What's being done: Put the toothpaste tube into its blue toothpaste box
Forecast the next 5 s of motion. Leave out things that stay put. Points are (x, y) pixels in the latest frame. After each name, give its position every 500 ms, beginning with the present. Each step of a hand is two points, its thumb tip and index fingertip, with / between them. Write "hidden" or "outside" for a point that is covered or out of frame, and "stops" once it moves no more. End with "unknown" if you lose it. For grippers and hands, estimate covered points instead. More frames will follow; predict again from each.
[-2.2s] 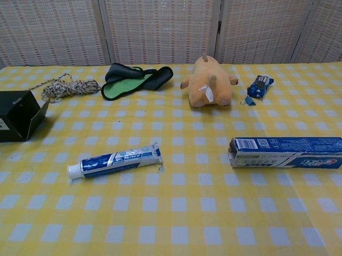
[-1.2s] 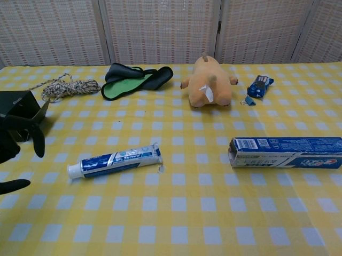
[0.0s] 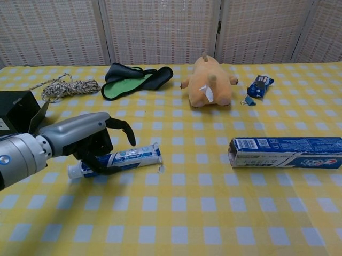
blue and white toothpaste tube: (115, 162) (115, 162) (116, 161) (116, 161) (121, 157) (131, 148) (139, 125) (124, 102) (116, 95) (109, 90) (105, 76)
blue toothpaste box: (286, 153) (286, 153) (286, 153) (286, 153) (286, 153) (286, 153) (286, 153) (286, 153) (285, 152) (284, 151) (280, 143)
left robot hand: (120, 169)/(134, 145) (133, 166)/(143, 147) (135, 166)/(146, 146) (136, 168)/(147, 147) (137, 162)/(144, 143) (139, 148)/(146, 127) (132, 121)/(134, 76) (119, 94)/(118, 56) (109, 86)/(106, 49) (100, 81)/(97, 45) (96, 62)/(90, 30)
right robot hand: outside outside outside outside outside outside outside (341, 163)/(315, 118) (318, 163)/(297, 127) (293, 161)/(280, 136) (287, 153)/(278, 129)

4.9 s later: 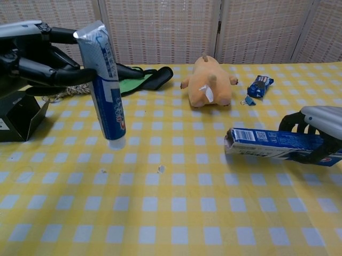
blue and white toothpaste tube: (104, 84) (108, 43) (131, 11) (157, 5) (179, 7) (186, 8) (192, 10) (201, 18) (205, 26) hidden hidden
blue toothpaste box: (283, 147) (268, 126) (243, 116) (220, 117) (204, 114) (203, 109) (207, 93) (211, 82) (212, 80) (216, 83) (256, 119)
left robot hand: (96, 74)/(90, 38) (96, 14)/(91, 0) outside outside outside outside outside outside outside outside (86, 68)/(98, 14)
right robot hand: (289, 156)/(280, 133) (279, 143)/(271, 114) (255, 140)/(252, 107) (230, 143)/(231, 109) (212, 142)/(218, 106) (210, 136)/(218, 101) (214, 125)/(226, 87) (217, 116)/(232, 79) (219, 114)/(233, 76) (230, 114)/(236, 76) (265, 136)/(260, 103)

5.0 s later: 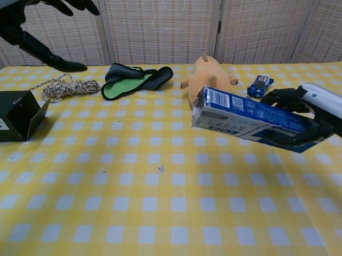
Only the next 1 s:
blue toothpaste box: (256, 119) (276, 157) (276, 157)
left robot hand: (86, 68)/(98, 14) (79, 110)/(95, 35) (53, 115)/(67, 38)
right robot hand: (265, 136)/(260, 103) (284, 165)/(267, 139) (322, 143)/(294, 85)

